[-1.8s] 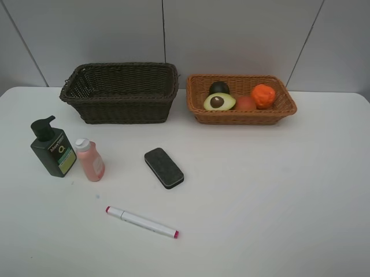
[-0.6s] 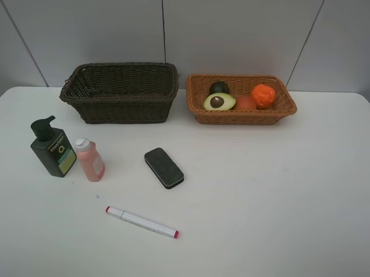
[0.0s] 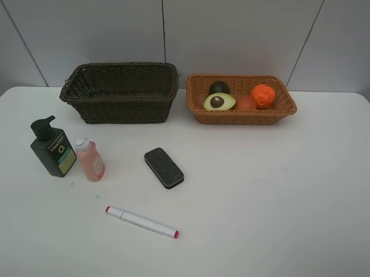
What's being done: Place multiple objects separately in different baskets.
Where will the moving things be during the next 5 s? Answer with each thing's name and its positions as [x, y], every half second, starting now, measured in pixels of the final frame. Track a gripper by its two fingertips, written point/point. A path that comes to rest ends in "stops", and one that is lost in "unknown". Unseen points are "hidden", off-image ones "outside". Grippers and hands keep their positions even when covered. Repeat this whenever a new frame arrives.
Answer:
dark green pump bottle: [54, 148] [54, 148] [54, 148] [54, 148] [54, 148] [54, 148] [54, 147] [46, 63] [66, 72] [85, 80] [99, 85]
black robot gripper: outside [0, 108]/[34, 110] [11, 128]/[53, 130] [26, 141]/[66, 144] [33, 151]/[71, 155] [45, 152]/[61, 155] [45, 151]/[61, 154] [37, 66]/[55, 70] [56, 75]/[73, 78] [76, 85]/[91, 86] [82, 90]/[105, 90]

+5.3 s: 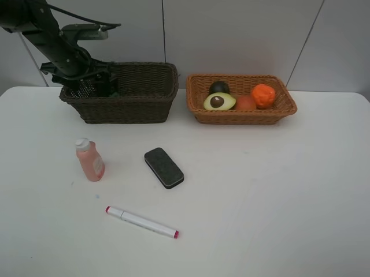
pink bottle with white cap: [90, 160] [90, 160] [90, 160] [90, 160] [90, 160] [90, 160] [90, 160] [91, 161] [92, 161] [93, 148] [94, 83]
black robot gripper: [76, 90]/[110, 90] [71, 77]/[106, 77] [67, 76]/[107, 77] [59, 115]/[104, 117] [52, 157]/[101, 159] [61, 158]/[108, 155] [71, 163]/[112, 163] [75, 165]/[108, 165] [79, 167]/[105, 166] [83, 155]/[102, 155] [85, 89]/[105, 88]

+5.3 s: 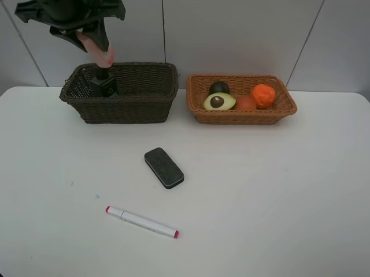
pink bottle with white cap: [95, 46] [113, 60] [131, 74] [138, 82] [146, 94] [148, 96] [148, 96] hidden hidden [148, 96] hidden
black robot gripper: [86, 52]/[107, 51] [104, 65]/[123, 65] [123, 78]/[139, 79] [126, 80]/[146, 82] [121, 79]/[154, 80] [123, 69]/[155, 70] [148, 60]/[159, 75] [167, 88]/[160, 107] [181, 118]/[157, 140] [178, 145]/[149, 165] [177, 157]/[148, 176]

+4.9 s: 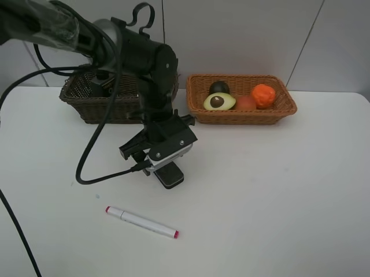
black and blue board eraser: [164, 168] [164, 168] [164, 168] [162, 170] [161, 169] [167, 104] [162, 57] [147, 47] [141, 63] [138, 75] [137, 81]
black robot gripper: [177, 156]/[147, 175] [176, 160]/[149, 177] [174, 164]/[150, 179] [171, 166]/[152, 176] [170, 165]/[151, 175] [170, 98]/[164, 114] [160, 51]/[166, 67] [142, 42]/[155, 54] [136, 59]/[149, 70] [132, 70]/[146, 81] [132, 70]/[149, 82]

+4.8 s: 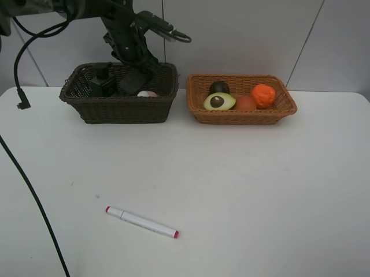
black and blue board eraser: [139, 77] [134, 88] [134, 88] [134, 88] [134, 88] hidden [134, 89] stops
black robot gripper: [134, 72]/[147, 82] [128, 67]/[153, 82] [130, 59]/[144, 77] [151, 62]/[163, 85] [154, 115]/[144, 150] [144, 162]/[117, 199] [144, 187]/[114, 224] [144, 203]/[115, 240] [146, 208]/[119, 242] [148, 209]/[124, 240] [150, 209]/[127, 239]

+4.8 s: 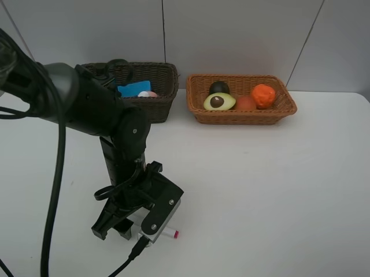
white marker with pink ends: [142, 222] [142, 222] [141, 223] [140, 225] [143, 214] [155, 168] [151, 86] [143, 53] [140, 76] [137, 80] [136, 75]
black robot gripper: [150, 209]/[127, 239] [150, 209]/[128, 239] [148, 213]/[130, 237] [141, 221]/[135, 229] [145, 211]/[139, 219] [156, 165]/[152, 175] [147, 83]/[147, 93] [139, 53]/[141, 64] [137, 75]/[140, 84] [134, 79]/[138, 87] [133, 74]/[138, 83]

